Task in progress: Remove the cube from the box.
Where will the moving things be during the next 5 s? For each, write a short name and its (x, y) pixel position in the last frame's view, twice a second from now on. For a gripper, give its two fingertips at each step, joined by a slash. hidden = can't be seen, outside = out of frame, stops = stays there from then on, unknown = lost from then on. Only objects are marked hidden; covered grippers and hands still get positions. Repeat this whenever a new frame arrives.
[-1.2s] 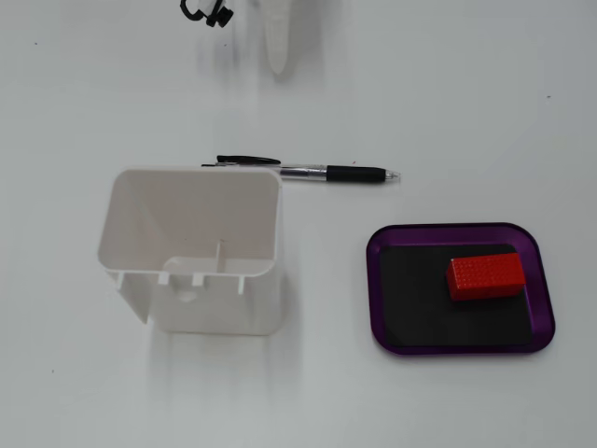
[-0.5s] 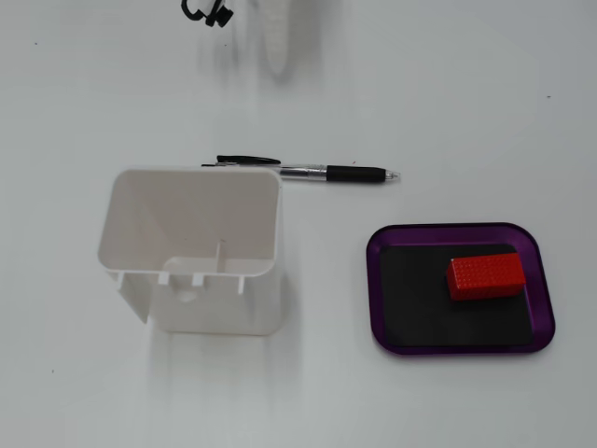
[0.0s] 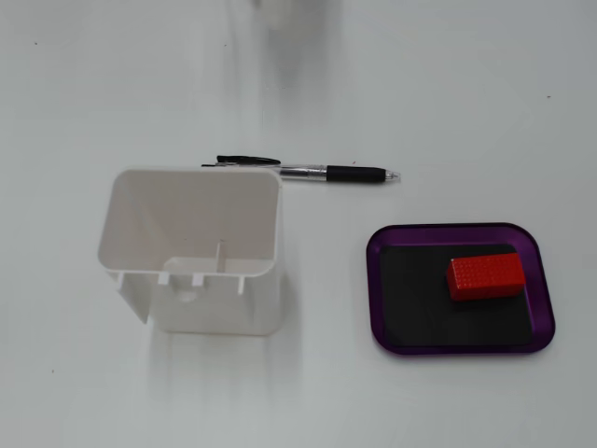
red block: (486, 277) (486, 277) (486, 277) (486, 277) (486, 277) (486, 277) (486, 277) (487, 274) (488, 273) (489, 205) (491, 120)
white robot gripper: (274, 26)/(274, 21) outside (453, 217)/(449, 200) (530, 273)/(520, 246) (517, 299)/(507, 253) (492, 304)/(486, 255) (466, 304)/(465, 256) (461, 305)/(462, 259) (459, 301)/(461, 261) (459, 234)/(460, 194) (460, 152)/(458, 110)

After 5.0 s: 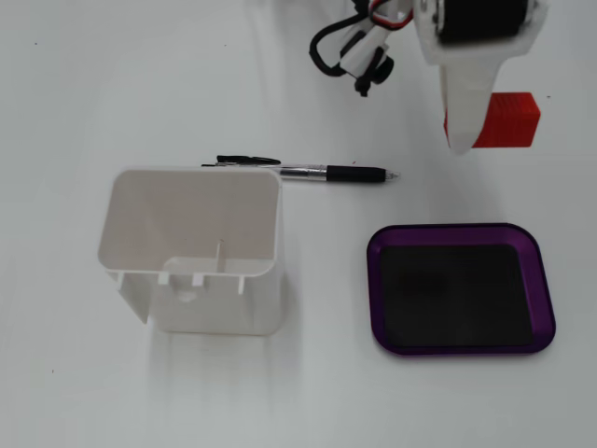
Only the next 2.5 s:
red block: (491, 120) (417, 60) (388, 91) (388, 106) stops
white robot gripper: (460, 152)/(458, 110) (392, 88)/(391, 52) (368, 117)/(368, 82) (370, 132)/(368, 84) outside outside

